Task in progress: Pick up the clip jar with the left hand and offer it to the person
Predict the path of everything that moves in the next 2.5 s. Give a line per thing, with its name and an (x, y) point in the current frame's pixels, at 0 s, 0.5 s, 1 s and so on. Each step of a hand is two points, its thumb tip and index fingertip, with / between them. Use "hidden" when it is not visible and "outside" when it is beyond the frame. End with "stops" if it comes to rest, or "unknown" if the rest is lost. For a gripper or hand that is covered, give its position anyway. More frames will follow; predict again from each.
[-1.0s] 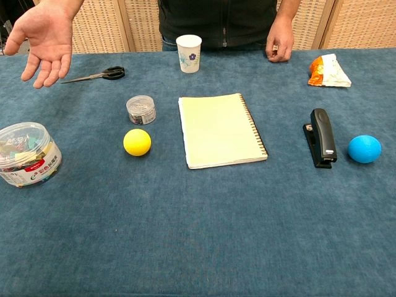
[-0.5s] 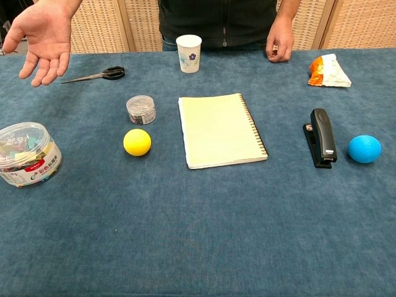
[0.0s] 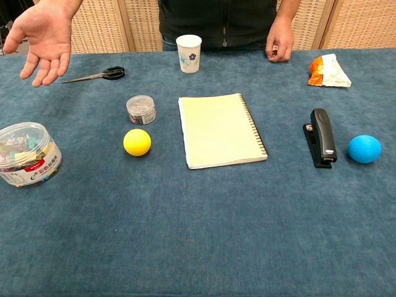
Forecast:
clear jar of colored binder clips: (28, 155) (28, 155) (26, 144) (30, 68) (44, 30) (44, 31)
left robot hand: outside (24, 184)/(63, 117) (24, 170)/(55, 116) (29, 98)/(51, 44) (51, 54)/(65, 5) (43, 42)/(54, 0)
human hand on the left: (7, 52)/(23, 78) (9, 52)/(24, 78) (10, 53)/(25, 78) (11, 54)/(27, 80) (6, 49)/(23, 74) (7, 44)/(23, 67)

